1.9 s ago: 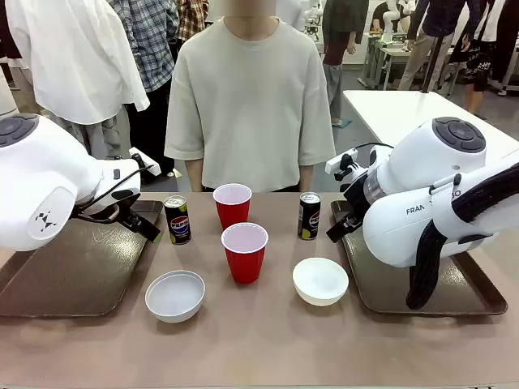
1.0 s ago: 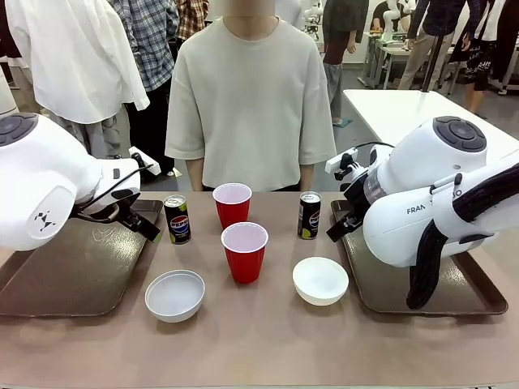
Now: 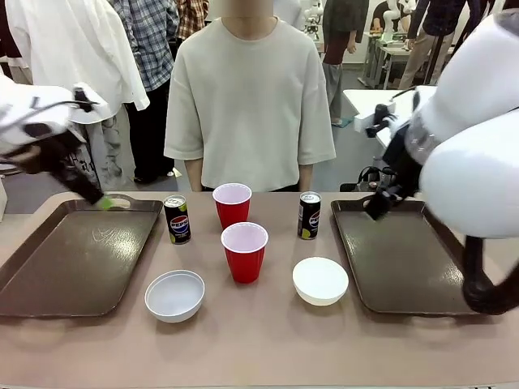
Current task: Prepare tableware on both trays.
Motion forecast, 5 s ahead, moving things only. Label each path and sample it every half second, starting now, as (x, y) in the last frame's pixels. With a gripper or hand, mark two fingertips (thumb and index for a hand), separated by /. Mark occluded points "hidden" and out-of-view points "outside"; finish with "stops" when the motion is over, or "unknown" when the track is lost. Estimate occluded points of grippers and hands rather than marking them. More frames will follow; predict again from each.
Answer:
black Pepsi can: (309, 216) (309, 216) (309, 216) (309, 216) (309, 216) (309, 216) (309, 216) (309, 216) (308, 214) (293, 184) (256, 110)
hand on the right: outside outside outside outside outside outside (294, 194)/(302, 204) (298, 194)/(320, 209) (298, 199)/(322, 213) (287, 177)/(297, 186) (263, 110)/(246, 115)
robot's left gripper: (109, 206)/(84, 184) (78, 212)/(57, 186) (104, 200)/(99, 204) (69, 193)/(72, 221) (61, 196)/(56, 222) (63, 197)/(59, 224) (63, 197)/(59, 224) (63, 197)/(59, 224) (100, 217)/(79, 227) (137, 271)/(106, 258) (147, 278)/(116, 265)
robot's right gripper: (407, 195)/(372, 218) (428, 204)/(391, 228) (410, 224)/(387, 216) (428, 252)/(418, 219) (435, 250)/(422, 218) stops

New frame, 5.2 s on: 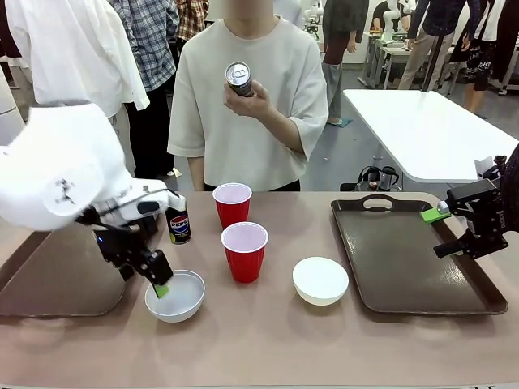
black Pepsi can: (241, 80) (316, 145) (368, 189) (386, 200) (401, 210) stops
black Pepsi can: (178, 220) (178, 220) (178, 220) (178, 220) (178, 220) (178, 220) (178, 220) (178, 220) (166, 219) (108, 214) (92, 221)
light grey bowl: (175, 296) (175, 296) (173, 285) (167, 259) (163, 234) (156, 216) (111, 201) (87, 212) (62, 222) (34, 231) (36, 244)
hand on the left: outside outside outside outside outside outside (198, 188)/(190, 195) (194, 202)/(177, 212) (179, 212)/(155, 224) (120, 211)/(93, 220) (107, 216)/(68, 215)
hand on the right: (253, 83)/(225, 86) (313, 141)/(320, 144) (351, 178)/(376, 179) (356, 183)/(375, 182) (360, 187)/(375, 184) outside outside outside outside outside outside
robot's left gripper: (162, 294)/(132, 279) (164, 293)/(158, 289) (158, 288)/(156, 287) (155, 282)/(153, 281) (144, 224)/(143, 224) (142, 219)/(140, 219) (90, 200)/(88, 200) (71, 199)/(69, 199) (24, 233)/(22, 233) outside (10, 244)/(8, 244)

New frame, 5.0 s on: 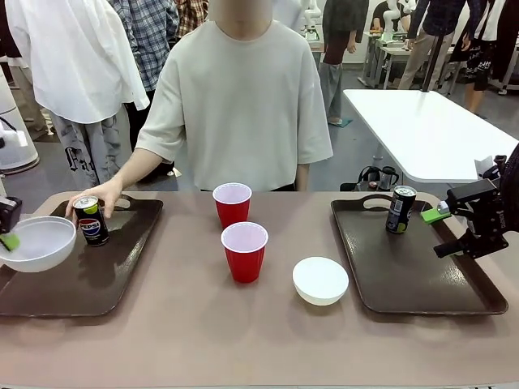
light grey bowl: (36, 244) (61, 241) (85, 246) (97, 258) (98, 265) stops
red plastic cup: (233, 207) (233, 207) (233, 207) (233, 207) (233, 207) (233, 207) (233, 207) (233, 207) (233, 207) (236, 180) (246, 109)
hand on the left: (107, 216)/(68, 215) (124, 194)/(114, 191) outside outside outside outside outside (214, 185)/(202, 199) (227, 184)/(212, 205) (225, 175)/(233, 191) (224, 117)/(261, 128)
robot's left gripper: (10, 244)/(8, 244) (38, 244)/(36, 244) (65, 247)/(63, 247) (85, 263)/(75, 262) (89, 265)/(57, 262) (67, 247)/(28, 242) (62, 230)/(21, 227) (70, 209)/(41, 222) (35, 167)/(42, 210) stops
robot's right gripper: (436, 253)/(423, 221) (436, 253)/(423, 221) (436, 253)/(424, 221) (437, 253)/(424, 221) (437, 253)/(424, 221) (437, 253)/(424, 221) (437, 253)/(424, 221) (437, 253)/(424, 221) (437, 253)/(424, 221) (426, 240)/(394, 217) (382, 243)/(338, 234)

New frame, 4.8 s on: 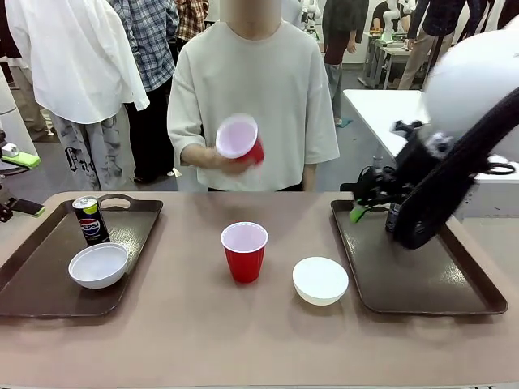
white bowl: (320, 281) (320, 281) (320, 281) (320, 281) (320, 281) (320, 281) (320, 281) (320, 280) (318, 276) (337, 279) (400, 279)
red plastic cup: (241, 141) (253, 62) (242, 72) (152, 157) (123, 202) stops
hand on the left: (219, 150)/(251, 163) (231, 67)/(276, 75) (222, 82)/(262, 83) (163, 142)/(127, 149) (136, 188)/(103, 189) (117, 166)/(106, 165) outside outside outside outside outside
hand on the right: outside outside outside outside outside outside outside outside (253, 167)/(254, 176) (258, 200)/(274, 215) (247, 228)/(271, 254)
robot's right gripper: (397, 234)/(353, 221) (378, 242)/(335, 233) (388, 247)/(345, 240) (396, 264)/(353, 258) (388, 270)/(345, 264) (370, 274)/(329, 271) (345, 279)/(337, 279) (345, 279)/(338, 279) (341, 278)/(340, 278) (353, 279)/(351, 279) (438, 278)/(436, 278)

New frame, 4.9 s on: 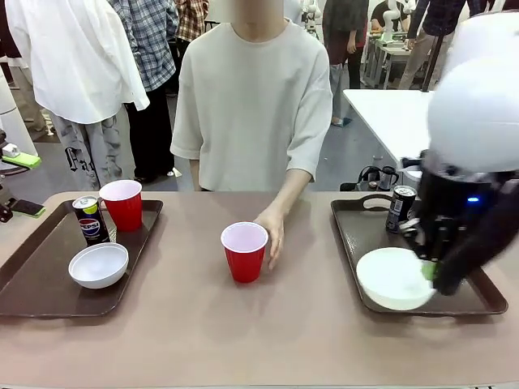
white bowl: (397, 279) (414, 279) (413, 280) (409, 275) (396, 264) (392, 262) (395, 270) (398, 276) stops
red plastic cup: (245, 251) (252, 239) (331, 231) (378, 227) stops
hand on the right: (246, 229)/(272, 256) (253, 220)/(271, 247) (317, 223)/(342, 225) (355, 208)/(378, 199) (357, 180)/(365, 177) outside outside outside outside outside outside
robot's right gripper: (423, 277)/(421, 277) (447, 278)/(445, 278) (446, 279)/(444, 279) (446, 278)/(444, 278) (426, 265)/(424, 265) (418, 263)/(416, 263) (420, 270)/(419, 270) (429, 278)/(415, 278) (437, 263)/(410, 262) (455, 247)/(420, 237) (446, 221)/(442, 181)

